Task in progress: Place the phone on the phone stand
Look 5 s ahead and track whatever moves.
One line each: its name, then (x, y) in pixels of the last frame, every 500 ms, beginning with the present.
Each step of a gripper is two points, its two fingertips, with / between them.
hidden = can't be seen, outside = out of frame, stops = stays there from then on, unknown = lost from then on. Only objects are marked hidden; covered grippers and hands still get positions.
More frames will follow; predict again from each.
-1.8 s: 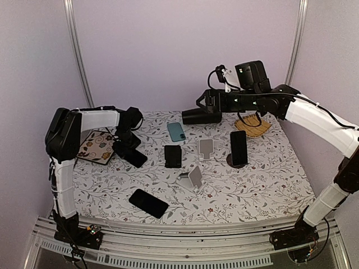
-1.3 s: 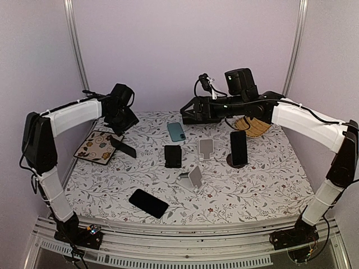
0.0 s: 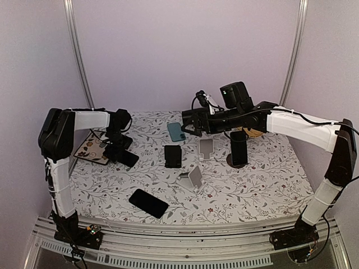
black phone: (123, 156) (122, 156) (133, 121) (148, 100) (162, 79) (172, 63) (177, 55) (182, 56) (187, 70) (191, 90) (195, 99)
robot's left gripper: (114, 163)/(126, 149) (115, 161)/(124, 152) (126, 124)/(137, 112) (164, 99)/(169, 87) (173, 81)/(173, 71) (176, 50)/(168, 42) (188, 49)/(178, 41) (188, 45)/(175, 39) (170, 64)/(168, 51) (171, 65)/(173, 58) (174, 79)/(179, 74)
robot's right gripper: (182, 129)/(198, 128) (184, 129)/(199, 127) (179, 124)/(192, 125) (174, 110)/(183, 115) (184, 96)/(188, 103) (190, 78)/(179, 93) (195, 61)/(182, 75) (191, 64)/(188, 67) (195, 77)/(194, 78) (197, 101)/(197, 102) (202, 110)/(202, 110)

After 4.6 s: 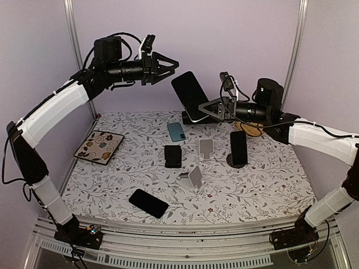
black phone: (192, 96) (196, 100) (200, 103) (202, 116) (200, 127) (200, 133) (205, 140) (206, 143) stops
robot's left gripper: (174, 71)/(178, 65) (180, 86)/(183, 83) (186, 88)/(187, 87) (197, 99)/(198, 99) (194, 116)/(194, 116) (195, 124)/(195, 124) (202, 132)/(202, 133) (202, 130)/(204, 135) (198, 120)/(204, 128) (168, 107)/(181, 111) (162, 119)/(177, 121)
robot's right gripper: (199, 107)/(200, 108) (202, 111)/(202, 112) (205, 113)/(205, 113) (213, 116)/(222, 119) (226, 114)/(239, 119) (228, 97)/(241, 105) (224, 104)/(239, 112) (224, 105)/(238, 113) (226, 104)/(240, 112) (227, 104)/(243, 111) (227, 107)/(242, 112)

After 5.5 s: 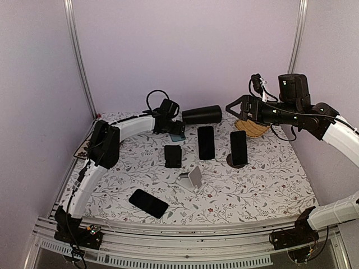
robot's left gripper: (168, 128)/(184, 130) (167, 133)/(184, 136) (162, 134)/(178, 135) (163, 134)/(179, 138) (166, 134)/(177, 137) (157, 140)/(168, 142) (163, 127)/(179, 130) (165, 134)/(180, 138) (161, 136)/(171, 138) (147, 147)/(158, 150) (162, 128)/(177, 133)
robot's right gripper: (227, 108)/(243, 114) (227, 108)/(243, 114) (225, 110)/(241, 116) (226, 106)/(240, 113) (223, 108)/(237, 114) (219, 106)/(233, 112) (219, 107)/(232, 113) (215, 106)/(229, 112) (212, 106)/(226, 112) (210, 107)/(223, 113) (210, 109)/(223, 114)

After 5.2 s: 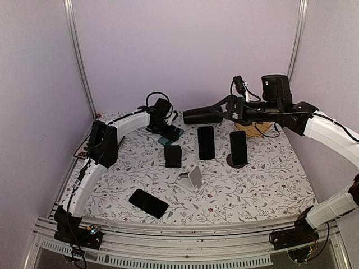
teal phone: (171, 137) (169, 136) (152, 149) (145, 155) (145, 156) (145, 143) (152, 131) (161, 127) (168, 123) (175, 110) (181, 103)
robot's left gripper: (163, 134)/(178, 139) (163, 136)/(173, 140) (145, 147)/(157, 150) (136, 155)/(153, 159) (139, 155)/(152, 158) (137, 141)/(150, 145) (144, 129)/(158, 134) (156, 126)/(170, 132) (160, 125)/(174, 132) (160, 117)/(177, 120) (161, 106)/(166, 90)
robot's right gripper: (211, 109)/(224, 115) (208, 107)/(222, 113) (206, 105)/(218, 111) (205, 109)/(216, 114) (206, 110)/(217, 115) (192, 111)/(206, 117) (173, 116)/(186, 124) (169, 117)/(178, 125) (172, 116)/(173, 117) (179, 108)/(180, 108) (179, 104)/(181, 103)

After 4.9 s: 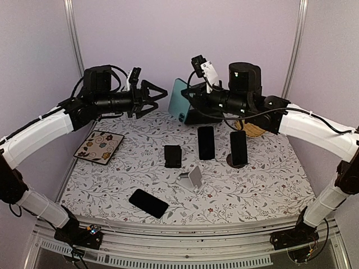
teal phone: (180, 101) (182, 105) (185, 109) (186, 111) (185, 109) (181, 104) (172, 94) (181, 97) (182, 101) (182, 104) (180, 108)
robot's left gripper: (158, 105)/(167, 93) (163, 108)/(165, 91) (171, 114)/(173, 103) (176, 114)/(177, 108) (178, 114)/(178, 113) (169, 105)/(169, 104) (160, 101)/(160, 100) (170, 104)/(170, 104) (172, 106)/(172, 106) (165, 105)/(177, 102) (166, 102)/(188, 109)
robot's right gripper: (183, 92)/(185, 91) (183, 107)/(185, 105) (179, 118)/(180, 116) (181, 116)/(181, 114) (180, 118)/(182, 114) (172, 128)/(183, 100) (191, 92)/(205, 85) (198, 84)/(198, 91) (198, 87)/(198, 88) (192, 89)/(193, 90) (186, 96)/(187, 97)

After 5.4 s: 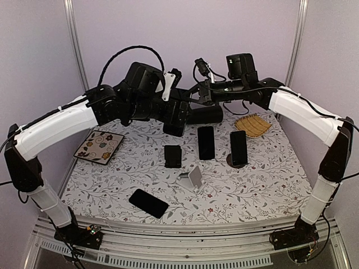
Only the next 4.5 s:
teal phone: (177, 112) (176, 116) (176, 120) (176, 129) (174, 139) (176, 143) (175, 145) stops
robot's left gripper: (169, 106)/(192, 114) (171, 107)/(192, 114) (172, 108)/(191, 113) (170, 122)/(188, 127) (166, 129)/(184, 131) (165, 134)/(182, 135) (165, 137)/(182, 138) (165, 139)/(182, 140) (163, 139)/(183, 141) (161, 140)/(182, 142)
robot's right gripper: (182, 97)/(184, 98) (181, 102)/(182, 102) (180, 101)/(183, 102) (196, 90)/(207, 94) (220, 81)/(230, 87) (226, 83)/(235, 89) (223, 86)/(232, 91) (221, 87)/(230, 92) stops

